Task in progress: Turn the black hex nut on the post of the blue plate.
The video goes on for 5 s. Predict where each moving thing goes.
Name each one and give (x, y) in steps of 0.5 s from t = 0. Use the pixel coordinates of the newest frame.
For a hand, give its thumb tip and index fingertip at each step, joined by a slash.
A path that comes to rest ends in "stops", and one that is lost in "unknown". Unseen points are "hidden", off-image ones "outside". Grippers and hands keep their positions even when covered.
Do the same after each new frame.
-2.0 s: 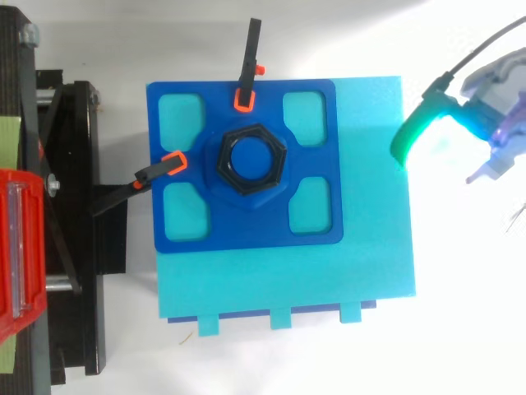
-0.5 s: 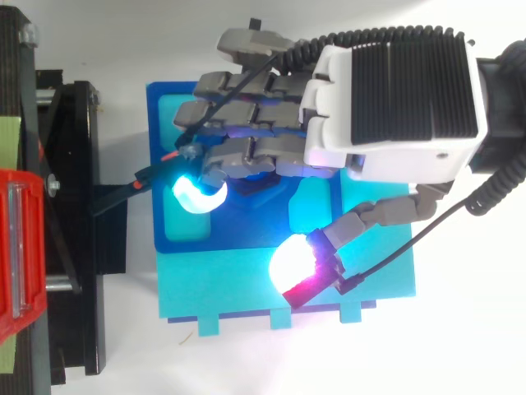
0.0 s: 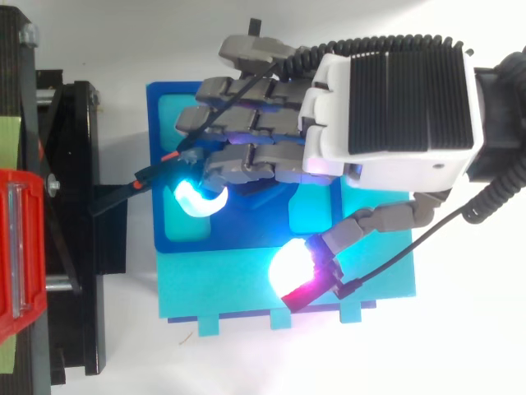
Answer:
five-fingered robot hand: (287, 268)/(201, 202) (269, 285)/(187, 223) (266, 290)/(184, 227) (271, 304)/(182, 239) (284, 276)/(194, 214) (296, 245)/(206, 189) (312, 198)/(214, 146) (334, 148)/(238, 100) (319, 154)/(208, 98) (291, 249)/(184, 192) (292, 281)/(191, 227)

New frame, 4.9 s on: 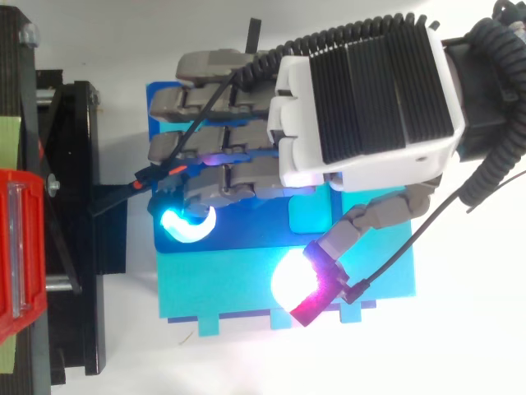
black hex nut: (252, 160) (252, 160) (252, 160) (254, 149) (256, 138) (255, 147) (253, 158) stops
blue plate with post: (245, 165) (245, 165) (245, 165) (246, 157) (247, 148) (246, 155) (245, 164) stops
five-fingered robot hand: (291, 281)/(189, 227) (294, 281)/(196, 228) (302, 258)/(203, 207) (312, 225)/(207, 183) (322, 192)/(210, 159) (317, 202)/(208, 168) (293, 216)/(195, 171) (294, 206)/(196, 160) (304, 190)/(202, 145) (314, 179)/(210, 134) (309, 197)/(206, 150)

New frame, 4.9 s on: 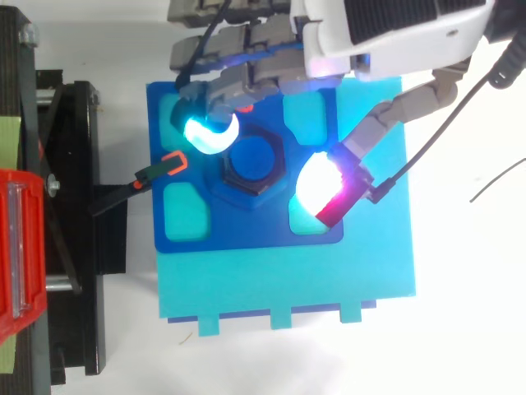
black hex nut: (252, 160) (252, 160) (253, 154) (255, 148) (254, 150) (252, 159) stops
five-fingered robot hand: (316, 185)/(211, 138) (283, 246)/(185, 197) (292, 235)/(192, 187) (301, 224)/(199, 178) (306, 219)/(203, 174) (292, 223)/(194, 178) (294, 213)/(197, 170) (302, 191)/(203, 149) (312, 170)/(212, 129) (324, 154)/(224, 113) (320, 173)/(220, 131)

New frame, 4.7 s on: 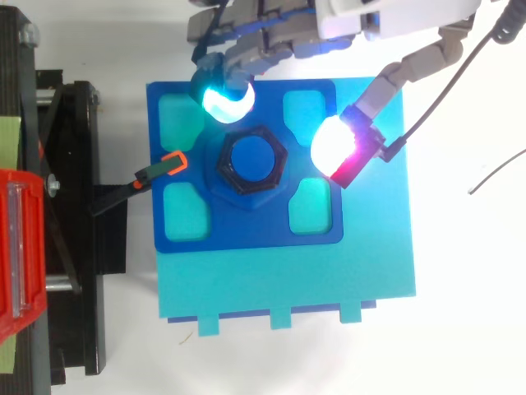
five-fingered robot hand: (330, 147)/(228, 107) (313, 190)/(214, 147) (296, 232)/(199, 186) (298, 239)/(201, 195) (304, 230)/(205, 187) (308, 210)/(205, 168) (313, 192)/(209, 151) (319, 172)/(215, 133) (329, 152)/(225, 114) (323, 162)/(217, 122) (307, 197)/(199, 153)

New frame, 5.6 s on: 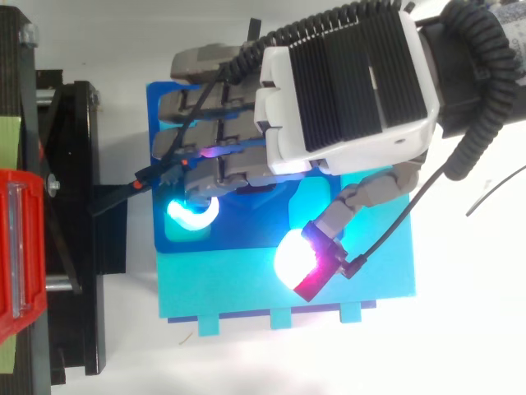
five-fingered robot hand: (293, 261)/(193, 215) (296, 240)/(196, 196) (298, 214)/(198, 172) (307, 188)/(206, 147) (315, 171)/(213, 132) (327, 153)/(225, 115) (324, 169)/(223, 130) (310, 208)/(212, 167) (300, 235)/(202, 192) (302, 215)/(203, 172) (304, 194)/(204, 153)

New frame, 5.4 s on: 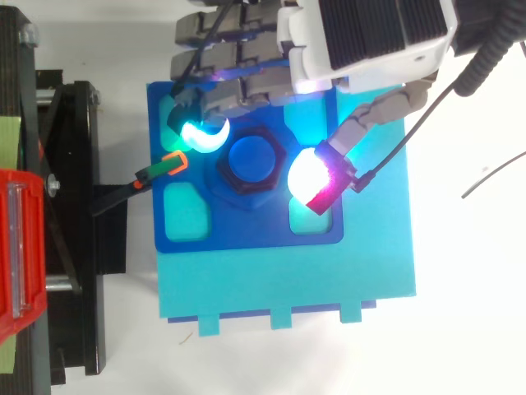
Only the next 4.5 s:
five-fingered robot hand: (306, 178)/(205, 137) (308, 168)/(212, 128) (309, 172)/(209, 130) (296, 194)/(192, 151) (290, 237)/(182, 174) (289, 247)/(187, 180) (287, 235)/(189, 178) (291, 209)/(194, 176) (292, 197)/(198, 174) (292, 196)/(200, 174)

